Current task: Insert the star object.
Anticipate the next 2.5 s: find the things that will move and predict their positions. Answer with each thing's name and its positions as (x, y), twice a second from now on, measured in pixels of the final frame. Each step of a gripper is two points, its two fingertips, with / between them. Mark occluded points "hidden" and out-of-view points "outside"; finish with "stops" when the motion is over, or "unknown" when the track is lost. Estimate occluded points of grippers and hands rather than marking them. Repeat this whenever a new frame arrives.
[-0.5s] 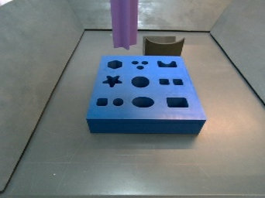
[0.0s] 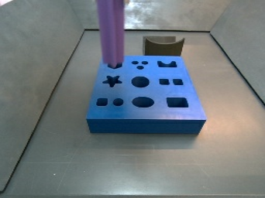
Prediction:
purple star peg: (112, 27) (104, 49) (106, 48) (105, 54) (104, 61) (103, 66)
blue board with shaped holes: (145, 94) (145, 94) (145, 94) (142, 95) (139, 95) (137, 95)
robot gripper: (99, 2)/(126, 4) (90, 35)/(115, 38) (92, 33)/(117, 37) (92, 40)/(115, 44) (91, 48)/(114, 51) (90, 54)/(113, 57)

